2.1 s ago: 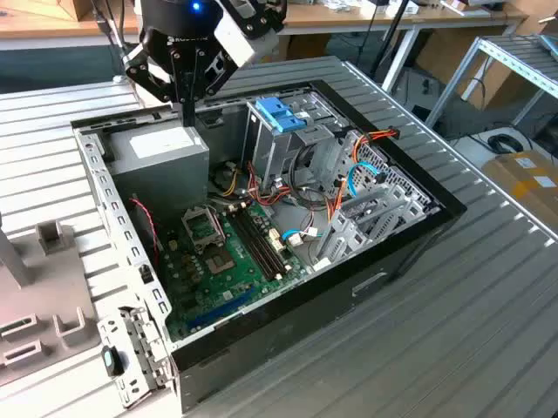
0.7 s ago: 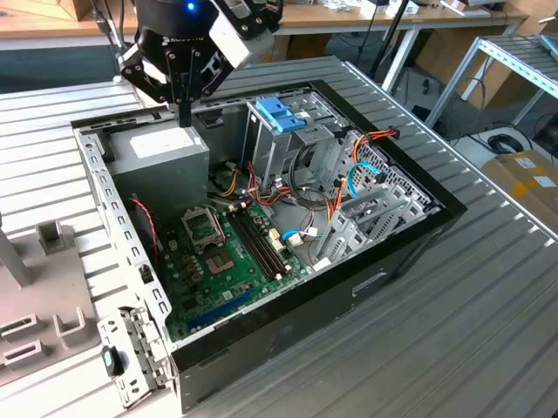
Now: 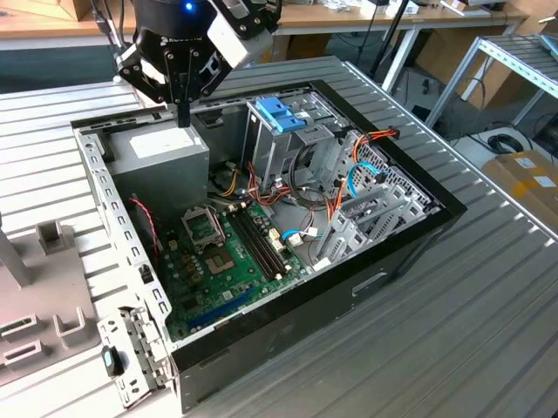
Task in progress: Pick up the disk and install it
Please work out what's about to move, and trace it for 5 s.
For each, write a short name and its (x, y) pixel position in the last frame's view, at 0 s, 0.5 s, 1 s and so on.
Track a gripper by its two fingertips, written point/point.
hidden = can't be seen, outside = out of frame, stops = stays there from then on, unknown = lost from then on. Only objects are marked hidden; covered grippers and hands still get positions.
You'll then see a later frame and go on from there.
black two-finger gripper: (181, 126)/(187, 126) (181, 126)/(186, 126) (180, 126)/(185, 126) (178, 127)/(184, 126) (177, 127)/(182, 127) (174, 128)/(180, 127) (173, 128)/(178, 127) (171, 129)/(177, 128) (169, 129)/(175, 128) stops

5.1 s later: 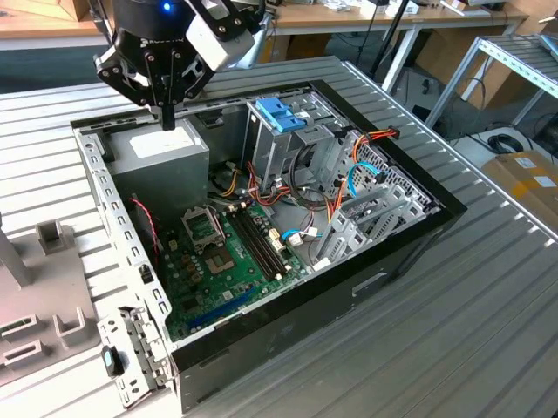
black two-finger gripper: (166, 130)/(172, 129) (164, 130)/(170, 129) (163, 130)/(169, 130) (161, 130)/(167, 130) (159, 130)/(165, 130) (157, 131)/(163, 131) (155, 132)/(161, 131) (153, 132)/(159, 131) (151, 132)/(157, 131) (149, 132)/(155, 132) (147, 133)/(153, 132)

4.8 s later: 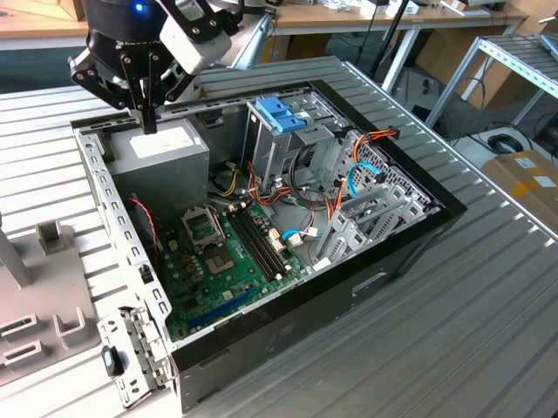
black two-finger gripper: (147, 132)/(153, 132) (145, 133)/(152, 132) (143, 134)/(149, 133) (140, 134)/(146, 133) (138, 134)/(144, 134) (135, 135)/(141, 134) (133, 136)/(139, 135) (130, 136)/(136, 135) (128, 137)/(134, 136) (125, 137)/(131, 137) (122, 138)/(129, 137)

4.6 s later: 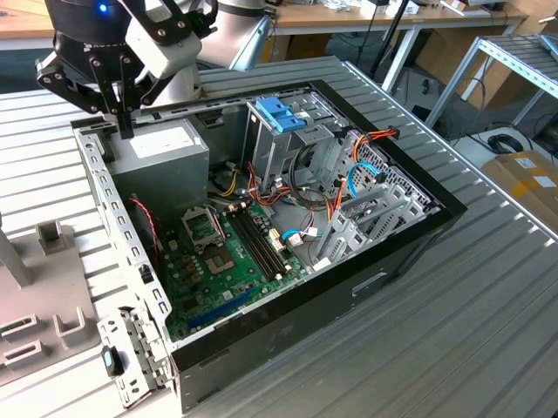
black two-finger gripper: (125, 138)/(131, 137) (122, 138)/(128, 137) (119, 139)/(125, 138) (117, 139)/(123, 138) (114, 140)/(120, 139) (111, 141)/(117, 140) (109, 141)/(115, 140) (107, 142)/(113, 141) (105, 142)/(111, 141) (102, 142)/(109, 141) (100, 142)/(107, 142)

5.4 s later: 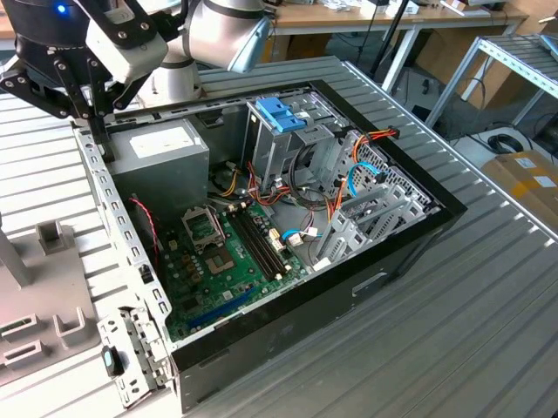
black two-finger gripper: (99, 143)/(106, 142) (96, 143)/(103, 143) (94, 144)/(101, 143) (93, 144)/(100, 144) (90, 145)/(97, 144) (88, 145)/(95, 144) (86, 146)/(93, 145) (83, 147)/(90, 145) (81, 147)/(88, 145) (78, 147)/(85, 146) (76, 148)/(83, 147)

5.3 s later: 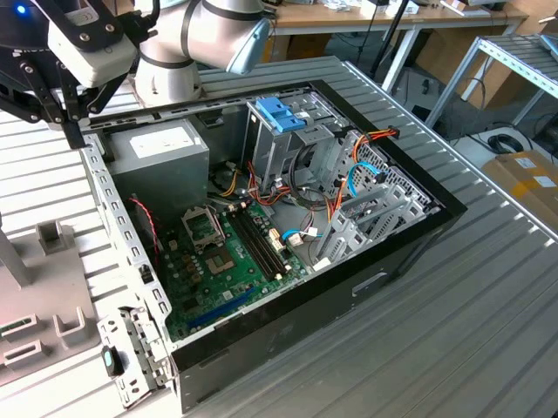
black two-finger gripper: (74, 148)/(81, 147) (70, 149)/(77, 148) (66, 150)/(73, 148) (62, 150)/(69, 149) (59, 151)/(67, 149) (57, 152)/(65, 150) (54, 152)/(61, 151) (52, 153)/(59, 151) (49, 153)/(57, 152) (46, 154)/(53, 152) (44, 154)/(51, 152)

